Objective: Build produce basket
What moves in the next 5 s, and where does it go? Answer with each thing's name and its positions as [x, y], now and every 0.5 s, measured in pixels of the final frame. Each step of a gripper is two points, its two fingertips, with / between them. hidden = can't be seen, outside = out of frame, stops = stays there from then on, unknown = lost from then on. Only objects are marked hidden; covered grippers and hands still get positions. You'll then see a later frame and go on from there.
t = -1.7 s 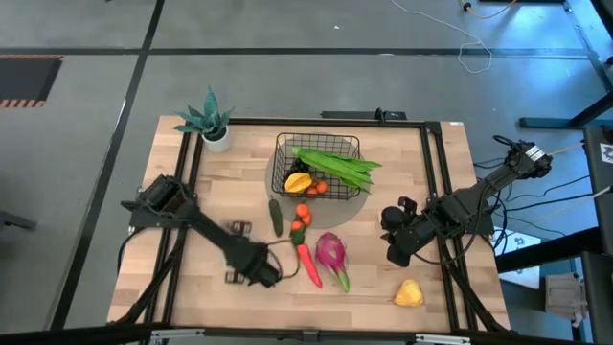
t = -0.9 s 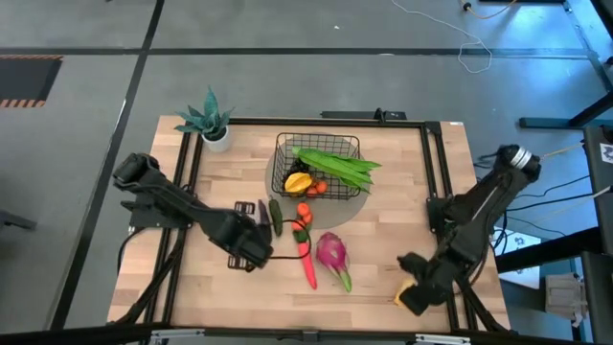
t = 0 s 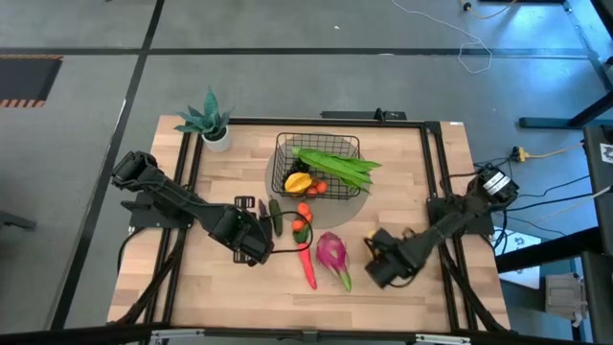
yellow pear: [376, 242] [357, 218] [353, 211] [355, 209] stops
robot's right gripper: [383, 255]/[389, 250] [367, 236]/[372, 230] [336, 229]/[340, 223] [349, 233]/[354, 228] [370, 232]/[375, 227] [373, 226]/[378, 221] [381, 231]/[384, 225] [369, 222]/[372, 216] [375, 224]/[378, 218] [369, 224]/[376, 213] [370, 223]/[374, 216]

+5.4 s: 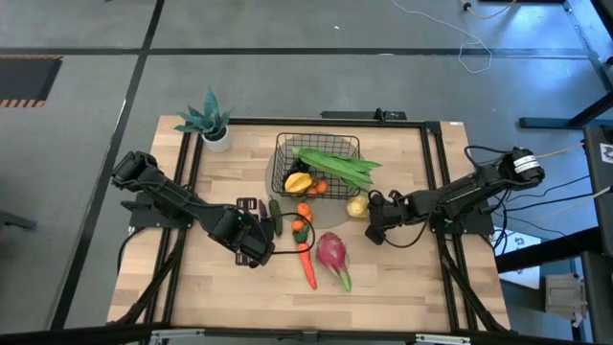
yellow pear: [359, 207] [359, 207] [339, 197] [323, 188] [326, 185] stops
robot's left gripper: [258, 226]/[258, 233] [258, 226]/[258, 233] [258, 226]/[258, 233] [258, 226]/[258, 233] [258, 226]/[258, 233] [258, 226]/[258, 233] [269, 232]/[269, 239] [270, 225]/[273, 231] [264, 224]/[269, 229] [260, 226]/[270, 231] [264, 235]/[273, 240]
robot's right gripper: [370, 221]/[373, 216] [372, 222]/[372, 222] [358, 237]/[358, 237] [337, 185]/[337, 185] [328, 177]/[330, 174] [327, 209]/[328, 203] [355, 240]/[356, 232] stops

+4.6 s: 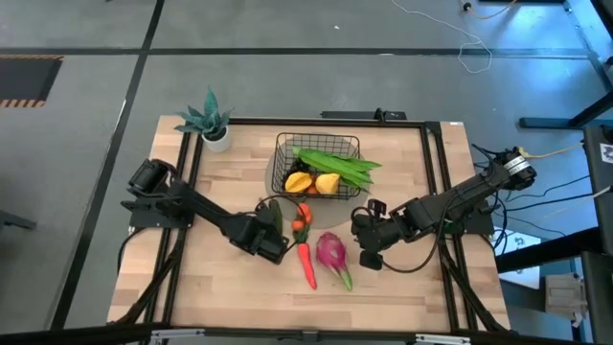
dark purple eggplant: [264, 222] [268, 228] [270, 231] [271, 233] [272, 236] [275, 239] [293, 205] [303, 157] [297, 156] stops
robot's left gripper: [262, 227]/[272, 233] [262, 239]/[271, 244] [258, 247]/[267, 253] [258, 245]/[268, 251] [255, 246]/[266, 253] [260, 257]/[265, 262] [288, 206]/[292, 214] [293, 147]/[296, 156] [294, 150]/[299, 163] [284, 206]/[285, 221] [280, 213]/[273, 225]

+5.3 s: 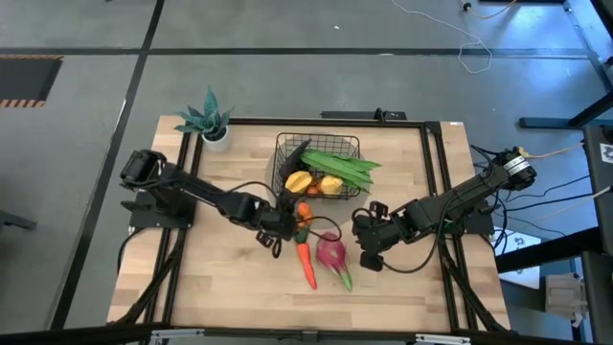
robot's left gripper: [296, 211]/[289, 222] [293, 217]/[285, 227] [289, 224]/[283, 235] [283, 240]/[281, 245] [283, 232]/[283, 234] [309, 164]/[308, 166] [309, 149]/[309, 161] [303, 178]/[305, 190] [302, 209]/[303, 220] [300, 217]/[301, 229] [297, 223]/[298, 234]
robot's right gripper: [357, 243]/[358, 235] [358, 242]/[359, 235] [358, 242]/[359, 235] [358, 242]/[359, 235] [358, 242]/[360, 235] [358, 242]/[360, 235] [358, 242]/[360, 235] [358, 242]/[360, 235] [372, 254]/[374, 246] stops

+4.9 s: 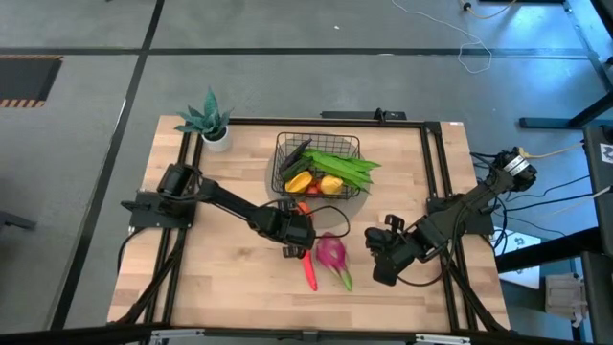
cluster of small orange tomatoes: [303, 217] [305, 219] [305, 219] [304, 219] [303, 219] [302, 219] [300, 219] hidden hidden hidden [292, 159]
robot's left gripper: [298, 222]/[299, 232] [299, 235]/[300, 239] [301, 224]/[302, 232] [304, 220]/[306, 232] [308, 224]/[311, 236] [306, 230]/[308, 240] [306, 232]/[307, 238] [312, 210]/[313, 217] [310, 157]/[314, 167] [308, 200]/[309, 213] [300, 250]/[294, 263]

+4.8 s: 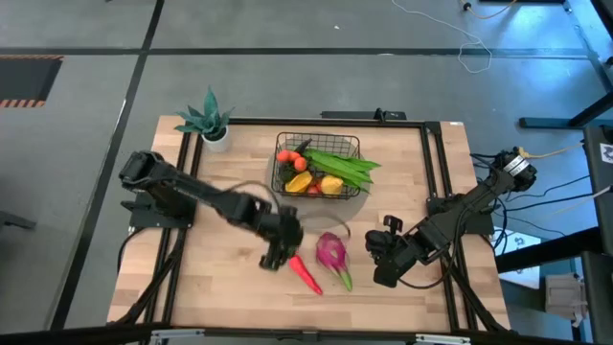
orange carrot with green top: [301, 266] [301, 266] [296, 270] [290, 272] [285, 272] [284, 254] [308, 199] [320, 161] [320, 156] [319, 153] [319, 151]
robot's left gripper: [297, 239]/[293, 252] [310, 263]/[305, 276] [306, 270]/[300, 283] [296, 270]/[291, 282] [294, 269]/[293, 280] [284, 258]/[283, 263] [310, 195]/[311, 200] [328, 156]/[331, 160] [327, 149]/[329, 154] [325, 145]/[328, 149] [325, 144]/[328, 148]

